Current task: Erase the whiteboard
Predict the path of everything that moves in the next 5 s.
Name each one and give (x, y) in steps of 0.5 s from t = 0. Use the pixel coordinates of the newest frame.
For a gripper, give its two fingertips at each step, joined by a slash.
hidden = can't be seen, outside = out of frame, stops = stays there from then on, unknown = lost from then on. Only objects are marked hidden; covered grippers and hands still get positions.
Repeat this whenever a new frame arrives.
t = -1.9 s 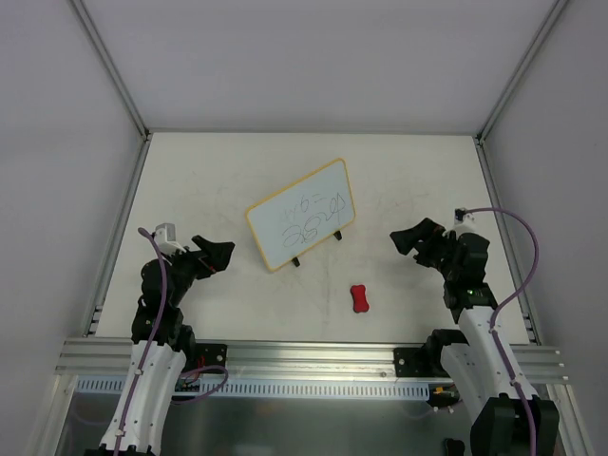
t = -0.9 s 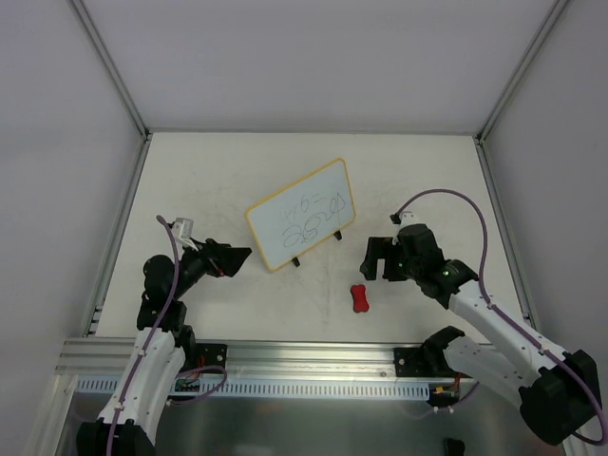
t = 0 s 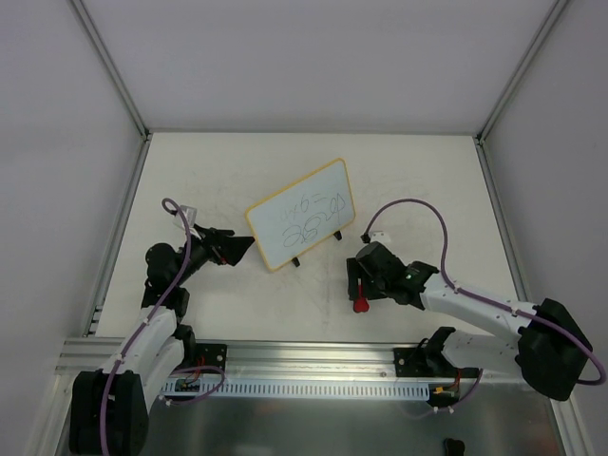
red bone-shaped eraser: (359, 298) (359, 298) (359, 298) (359, 298) hidden hidden (313, 231) (311, 229) (307, 227) (302, 224) (295, 221)
robot's left gripper: (234, 230)/(252, 237) (236, 229)/(254, 238) (236, 229)/(254, 238) (237, 230)/(255, 239) (239, 231)/(257, 240) (254, 230)/(269, 246) (258, 226)/(267, 235) (262, 225)/(268, 230) (264, 224)/(267, 227) (266, 227)/(267, 228) (267, 229)/(268, 229)
robot's right gripper: (350, 291)/(375, 289) (350, 299)/(368, 297) (354, 300)/(368, 298) (356, 301)/(366, 300) (347, 289)/(357, 287) (321, 255)/(330, 253) (311, 234)/(320, 231) (307, 227)/(315, 223) (303, 225)/(311, 221) (297, 227)/(305, 222) (294, 228)/(301, 223)

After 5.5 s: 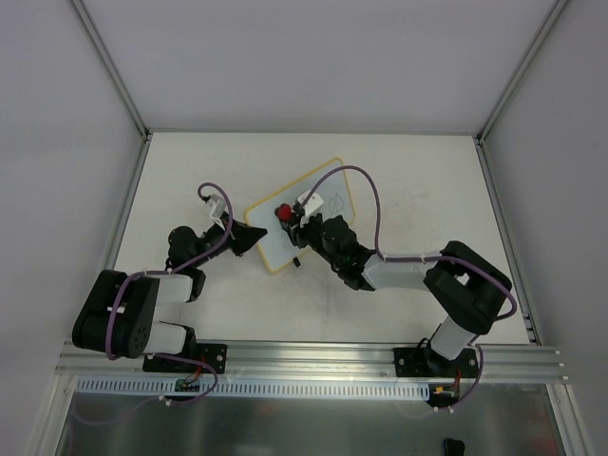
red bone-shaped eraser: (285, 218) (283, 220) (284, 242) (293, 243) (319, 231) (309, 235) (288, 241) (290, 232) (310, 214) (322, 206) (331, 204)
robot's right gripper: (282, 221)/(289, 215) (278, 218)/(285, 212) (282, 246)/(288, 241) (289, 247)/(296, 243) (318, 231)/(325, 228) (314, 233)/(321, 231) (281, 246)/(288, 242) (275, 245)/(283, 241) (305, 215)/(312, 212) (329, 200)/(336, 199) (337, 200)/(344, 201)

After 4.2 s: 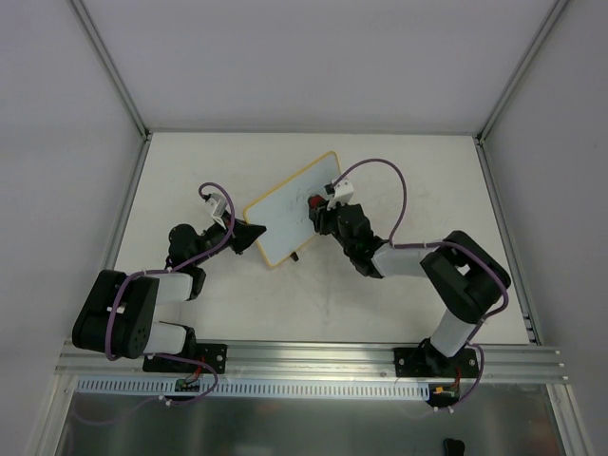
red bone-shaped eraser: (316, 208) (325, 206) (334, 203) (305, 218) (283, 227) (301, 213) (324, 198) (334, 195) (336, 205) (332, 200) (327, 193)
robot's right gripper: (311, 209)/(319, 207) (335, 198)/(342, 198) (335, 201)/(342, 201) (299, 221)/(306, 219) (278, 231)/(285, 228) (293, 217)/(299, 215) (325, 196)/(332, 196) (328, 194)/(334, 196) (330, 205)/(336, 207) (326, 197)/(331, 199) (322, 191)/(326, 193)

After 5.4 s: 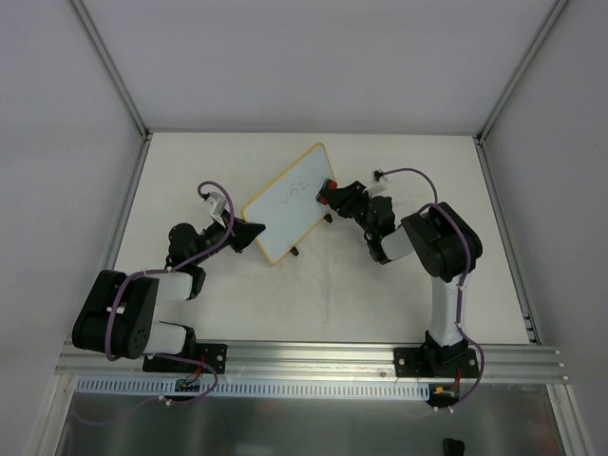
red bone-shaped eraser: (327, 193) (333, 202) (337, 205) (341, 200) (335, 188) (325, 175) (327, 177) (322, 180) (291, 197) (274, 208) (289, 196)
robot's right gripper: (322, 190)/(326, 192) (328, 199)/(332, 202) (331, 201)/(335, 203) (337, 199)/(341, 202) (328, 176)/(333, 178) (320, 176)/(326, 176) (324, 178)/(330, 177) (320, 180)/(327, 178) (286, 200)/(292, 196) (260, 222)/(266, 217) (283, 202)/(290, 198)

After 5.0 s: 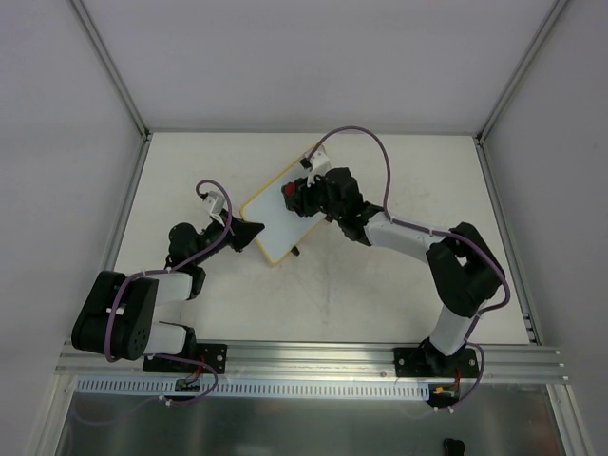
red bone-shaped eraser: (290, 196) (289, 198) (279, 207) (282, 205) (307, 187) hidden hidden hidden hidden (376, 260) (376, 260)
yellow-framed whiteboard: (292, 203) (292, 203) (292, 203) (292, 203) (292, 203) (296, 206) (300, 210) stops
robot's right gripper: (287, 199)/(294, 195) (314, 181)/(321, 179) (290, 201)/(297, 197) (267, 220)/(273, 215) (302, 192)/(309, 189) (327, 178)/(334, 177) (355, 190)/(363, 190) (381, 206)/(389, 207) (381, 247)/(389, 247) (373, 260)/(387, 258) (368, 255)/(389, 253)

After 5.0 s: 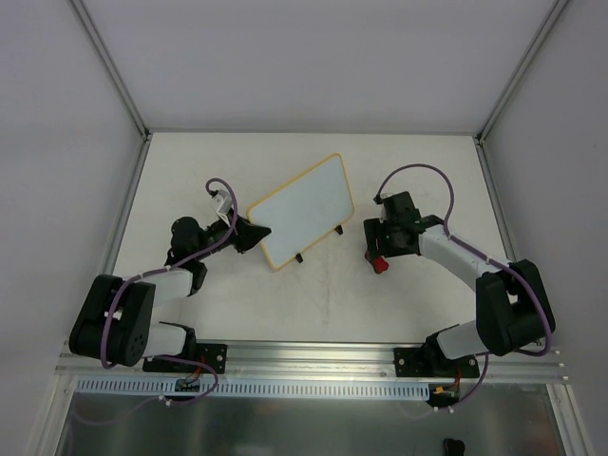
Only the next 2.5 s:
robot's left gripper: (269, 227)/(271, 229) (263, 222)/(273, 232) (249, 215)/(268, 232) (232, 223)/(255, 238) (215, 238)/(241, 243) (208, 242)/(235, 242)
robot's right gripper: (368, 255)/(389, 253) (372, 248)/(394, 246) (377, 235)/(401, 233) (376, 241)/(402, 238) (375, 253)/(400, 250) (377, 252)/(402, 250)

